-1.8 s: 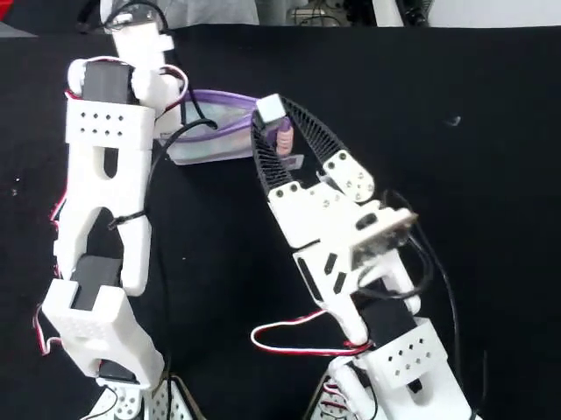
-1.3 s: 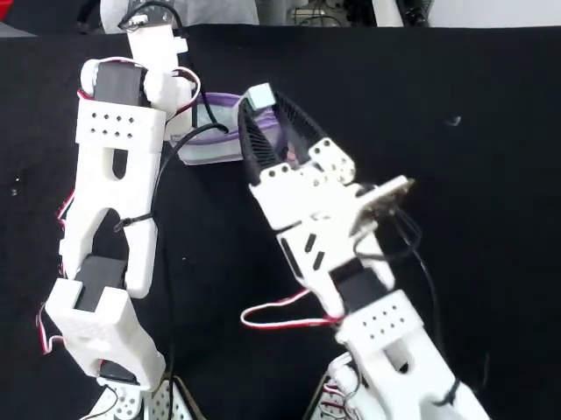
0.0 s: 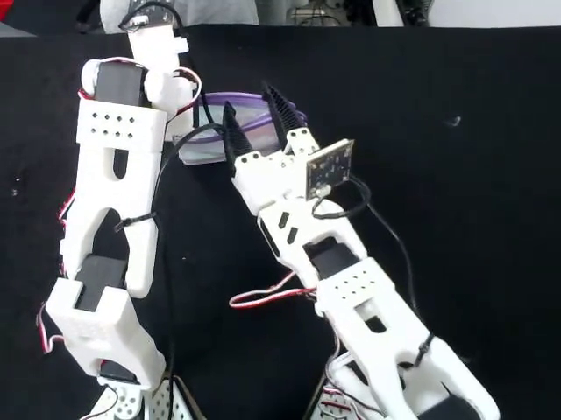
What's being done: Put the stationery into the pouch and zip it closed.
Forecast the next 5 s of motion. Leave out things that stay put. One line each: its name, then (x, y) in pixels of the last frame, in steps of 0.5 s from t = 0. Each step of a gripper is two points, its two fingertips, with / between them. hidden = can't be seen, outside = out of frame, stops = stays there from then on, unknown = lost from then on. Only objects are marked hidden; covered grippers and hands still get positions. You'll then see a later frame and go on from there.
purple mesh zipper pouch: (234, 128) (230, 127) (226, 126) (225, 126) (225, 126) (224, 126) (223, 127) (222, 140) (225, 144) (263, 164) (295, 164)
pale mint eraser: hidden hidden hidden hidden hidden hidden hidden (200, 143) hidden (273, 192) hidden
left gripper: (185, 123)/(190, 124) (181, 121)/(186, 123) (176, 120)/(181, 122) (175, 120)/(180, 122) (175, 120)/(180, 122) (174, 120)/(180, 122) (167, 120)/(186, 114) (110, 93)/(154, 72) (67, 83)/(115, 52) (68, 92)/(103, 63) (79, 96)/(107, 73)
right gripper: (227, 102)/(265, 83) (248, 127)/(287, 108) (269, 152)/(309, 133) (275, 151)/(309, 134) (277, 143)/(304, 128) (279, 138)/(300, 127) (281, 136)/(298, 127) (281, 130)/(295, 122) (283, 112)/(299, 104) (294, 94)/(313, 85) (302, 68)/(322, 58)

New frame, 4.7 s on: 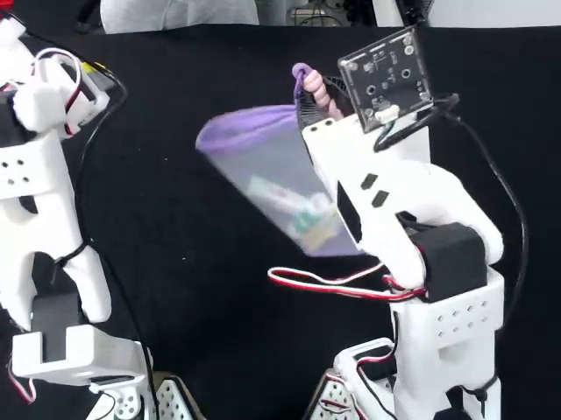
purple mesh zipper pouch: (286, 178) (302, 154) (328, 123) (369, 105) (386, 101) (355, 126) (349, 120) (346, 114) stops
pale mint eraser: (273, 192) hidden (331, 168) (331, 165) hidden hidden hidden hidden hidden hidden hidden
left gripper: (72, 94)/(103, 68) (84, 98)/(110, 76) (93, 101)/(115, 81) (101, 104)/(122, 87) (101, 104)/(122, 87) (101, 104)/(122, 87) (101, 104)/(122, 87) (179, 123)/(210, 116) (264, 156)/(301, 160) (293, 148)/(329, 156) (308, 130)/(342, 139)
right gripper: (300, 88)/(321, 78) (303, 55)/(323, 45) (357, 22)/(375, 13) (417, 14)/(434, 8) (427, 34)/(443, 28) (380, 83)/(394, 73) (332, 64)/(345, 52) (323, 48)/(336, 37) (340, 46)/(354, 35) (347, 47)/(361, 35) (349, 47)/(363, 36)

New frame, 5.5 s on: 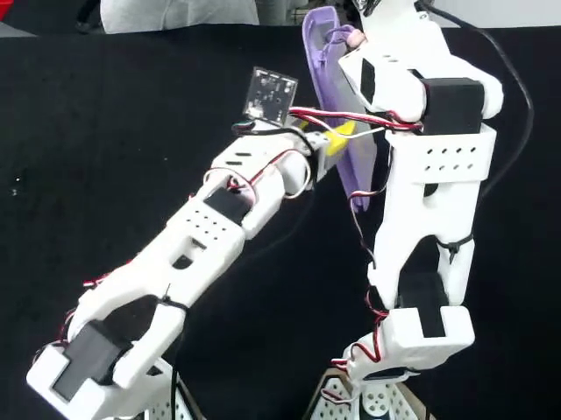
purple mesh zipper pouch: (344, 110) (345, 103) (349, 124) (344, 144) (315, 164) (303, 171) (289, 191) (253, 217) (233, 240) (228, 247) (224, 250)
left gripper: (323, 112)/(355, 123) (316, 88)/(340, 92) (341, 111)/(355, 122) (345, 127)/(354, 136) (319, 140)/(333, 148) (306, 134)/(319, 142) (302, 155)/(312, 164) (295, 196)/(298, 208) (281, 236)/(283, 248) (278, 250)/(278, 263) (275, 255)/(275, 270)
right gripper: (352, 47)/(366, 36) (365, 49)/(379, 38) (386, 41)/(400, 30) (421, 40)/(435, 30) (401, 56)/(415, 48) (428, 64)/(465, 60) (448, 70)/(485, 76) (462, 92)/(497, 101) (400, 119)/(435, 123) (330, 153)/(365, 149) (292, 183)/(323, 174)

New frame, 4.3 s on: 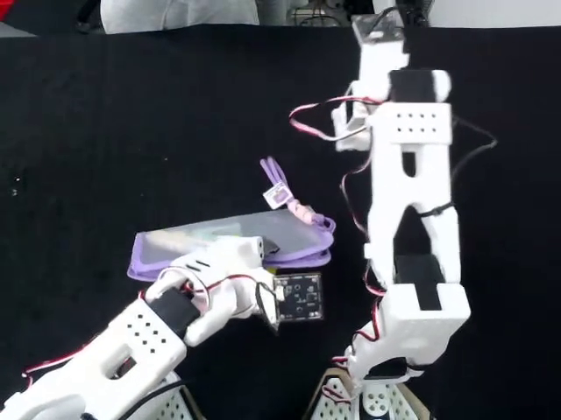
purple mesh zipper pouch: (231, 246) (225, 248) (223, 255) (222, 255) (222, 257) (223, 256) (222, 253) (225, 248) (237, 237) (248, 227) (252, 222)
left gripper: (280, 249)/(280, 261) (274, 252)/(274, 267) (276, 261)/(276, 276) (276, 261)/(276, 276) (278, 262)/(277, 277) (277, 262)/(277, 277) (273, 256)/(273, 270) (268, 242)/(270, 255) (262, 220)/(268, 231) (256, 199)/(266, 207) (253, 190)/(264, 196)
right gripper: (349, 140)/(384, 140) (302, 171)/(336, 164) (275, 200)/(304, 190) (273, 213)/(299, 200) (281, 221)/(296, 214) (296, 217)/(306, 213) (331, 194)/(340, 192) (356, 177)/(366, 176) (356, 167)/(366, 167) (357, 157)/(366, 157) (356, 155)/(366, 155)

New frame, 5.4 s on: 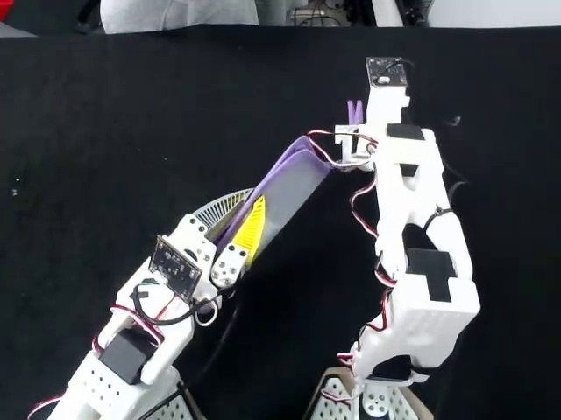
purple mesh zipper pouch: (252, 220) (243, 224) stops
left gripper: (253, 188)/(264, 195) (217, 176)/(245, 188) (155, 164)/(185, 169) (124, 190)/(138, 193) (124, 219)/(131, 220) (127, 250)/(134, 251) (125, 273)/(131, 274) (125, 284)/(131, 284) stops
right gripper: (356, 157)/(366, 157) (364, 166)/(379, 166) (378, 126)/(405, 127) (401, 121)/(420, 122) (402, 159)/(414, 160) (395, 198)/(405, 199) (395, 228)/(403, 229) (393, 254)/(401, 255) (393, 258)/(401, 259) stops

